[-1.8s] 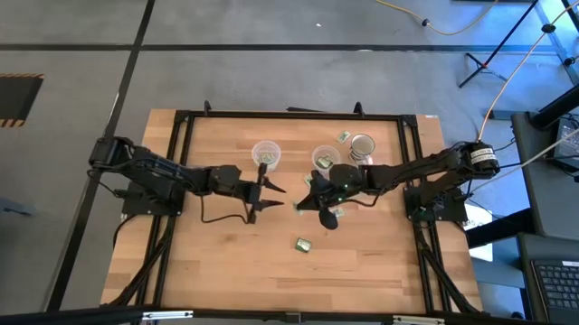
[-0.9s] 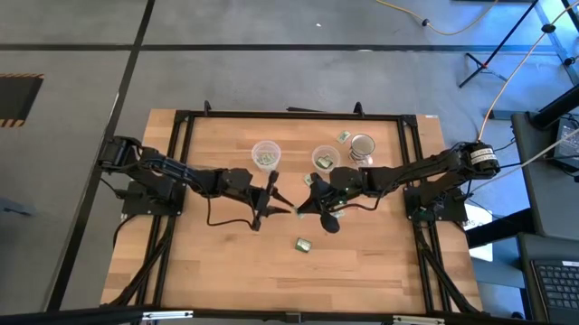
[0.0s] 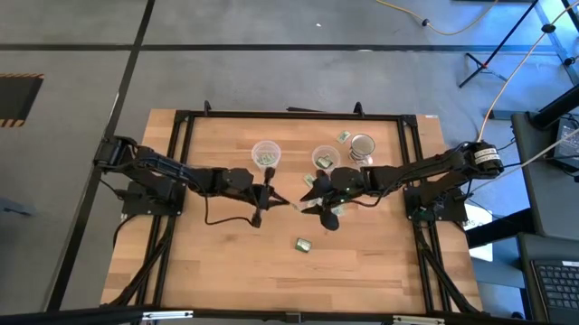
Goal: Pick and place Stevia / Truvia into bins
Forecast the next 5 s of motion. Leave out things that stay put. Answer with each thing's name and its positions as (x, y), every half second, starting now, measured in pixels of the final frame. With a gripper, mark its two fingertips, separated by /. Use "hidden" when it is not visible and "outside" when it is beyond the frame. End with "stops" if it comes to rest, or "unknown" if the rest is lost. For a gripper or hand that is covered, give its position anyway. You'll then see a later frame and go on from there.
light green sweetener packet: (294, 206) hidden hidden hidden hidden hidden hidden (267, 158) stops
light green sweetener packet: (309, 181) (309, 181) hidden hidden hidden hidden hidden (288, 193) (286, 195) stops
robot's left gripper: (290, 203)/(290, 203) (269, 153)/(269, 153) (265, 154)/(265, 154) (263, 153)/(264, 156) (263, 153)/(264, 156) (263, 153)/(264, 155) (274, 172)/(273, 177) (276, 185)/(274, 193) (283, 193)/(280, 202) (281, 194)/(281, 197) (281, 195)/(281, 195)
robot's right gripper: (301, 212)/(301, 201) (309, 208)/(310, 197) (309, 194)/(313, 184) (308, 189)/(313, 180) (312, 187)/(316, 181) (314, 187)/(316, 184) (306, 189)/(307, 188) (286, 199)/(286, 198) (284, 202)/(285, 200) (285, 202)/(285, 200) (293, 206)/(294, 199)

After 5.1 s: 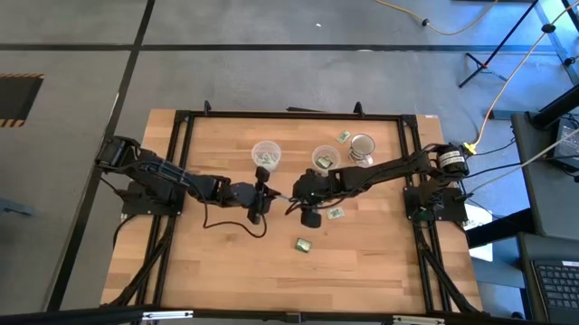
light green sweetener packet: (283, 197) (276, 173) hidden hidden hidden (269, 158) stops
light green sweetener packet: hidden hidden hidden hidden (314, 203) (314, 203) (314, 203) (313, 201) (303, 198) (294, 201) (291, 201)
robot's left gripper: (281, 194)/(281, 194) (274, 171)/(274, 171) (264, 161)/(264, 161) (262, 157)/(262, 157) (261, 156)/(263, 158) (267, 156)/(268, 158) (268, 157)/(269, 160) (273, 167)/(273, 170) (276, 199)/(274, 202) (279, 196)/(276, 201) (282, 189)/(282, 196)
robot's right gripper: (296, 207)/(297, 199) (311, 204)/(312, 194) (312, 203)/(315, 193) (313, 203)/(316, 193) (315, 200)/(319, 192) (316, 200)/(320, 194) (320, 199)/(322, 196) (318, 197)/(318, 197) (303, 192)/(303, 192) (294, 195)/(294, 195) (292, 194)/(292, 194)

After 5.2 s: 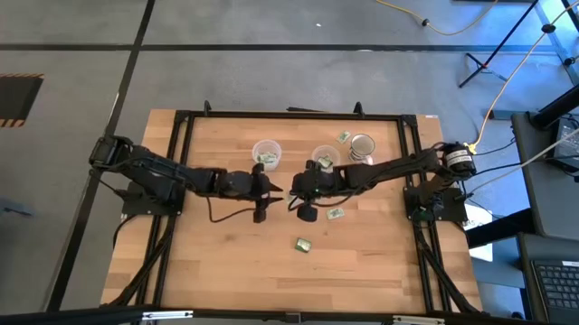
light green sweetener packet: (292, 197) (287, 197) (284, 198) (282, 197) (279, 190) (276, 181) (272, 167) (269, 158) stops
robot's left gripper: (283, 191)/(283, 198) (283, 190)/(284, 196) (282, 190)/(283, 197) (282, 197)/(282, 198) (282, 198)/(282, 198) (281, 187)/(281, 187) (270, 153)/(271, 153) (264, 151)/(264, 151) stops
robot's right gripper: (292, 192)/(292, 192) (290, 193)/(290, 193) (286, 192)/(286, 192) (283, 191)/(283, 191) (284, 200)/(284, 196) (314, 207)/(316, 199) (331, 214)/(333, 207) (335, 215)/(338, 208) (337, 212)/(341, 206) stops

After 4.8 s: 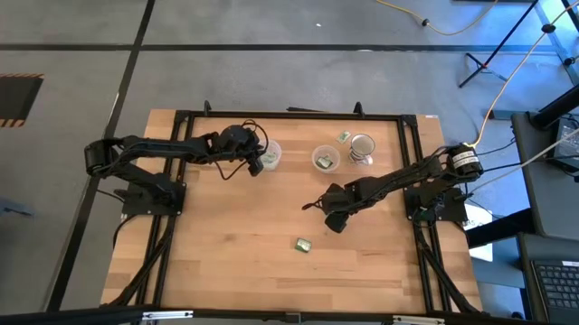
light green sweetener packet: hidden hidden hidden hidden hidden (288, 215) (283, 220) (280, 219) (280, 213) (280, 199) (272, 165)
robot's left gripper: (263, 148)/(265, 152) (263, 148)/(265, 152) (264, 149)/(266, 153) (277, 171)/(276, 176) (278, 206)/(276, 209) (278, 211)/(275, 212) (280, 216)/(278, 216) (279, 218)/(278, 219) (279, 218)/(279, 218) (280, 197)/(280, 198) (275, 166)/(275, 166)
robot's right gripper: (338, 213)/(343, 207) (339, 213)/(343, 207) (341, 210)/(342, 209) (336, 207)/(336, 207) (309, 204)/(309, 204) (294, 209)/(294, 208) (288, 215)/(287, 215) (284, 215)/(284, 214) (284, 215)/(284, 213) (291, 211)/(291, 202) (305, 233)/(304, 223)

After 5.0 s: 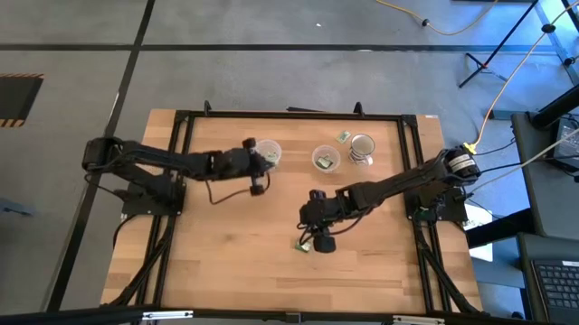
dark green sweetener packet: (303, 245) (303, 245) (303, 245) (304, 245) (306, 245) (308, 240) (311, 231) (325, 178) (325, 159) hidden hidden
robot's left gripper: (275, 166)/(275, 166) (267, 154)/(267, 154) (265, 154)/(265, 155) (266, 152)/(267, 154) (266, 152)/(267, 155) (266, 152)/(267, 155) (267, 152)/(268, 155) stops
robot's right gripper: (305, 233)/(304, 223) (309, 245)/(307, 235) (310, 248)/(309, 239) (310, 250)/(309, 242) (309, 247)/(309, 244) (310, 245)/(309, 245) (310, 238)/(310, 238) (326, 178)/(326, 178) (330, 156)/(330, 156) stops

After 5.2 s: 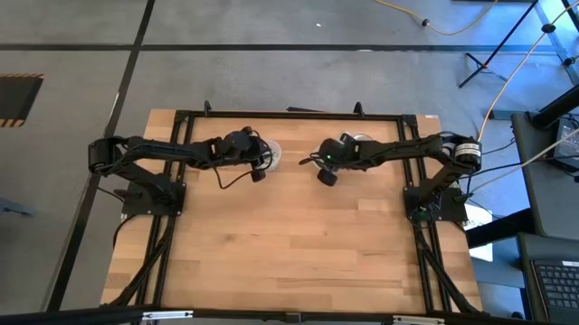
robot's right gripper: (326, 160)/(328, 157) (333, 134)/(339, 128) (350, 109)/(357, 103) (346, 122)/(352, 118) (346, 126)/(350, 122) (345, 124)/(350, 120) (347, 129)/(351, 126) (346, 133)/(350, 130) (348, 133)/(349, 133) (347, 125)/(347, 125) (320, 119)/(320, 119)

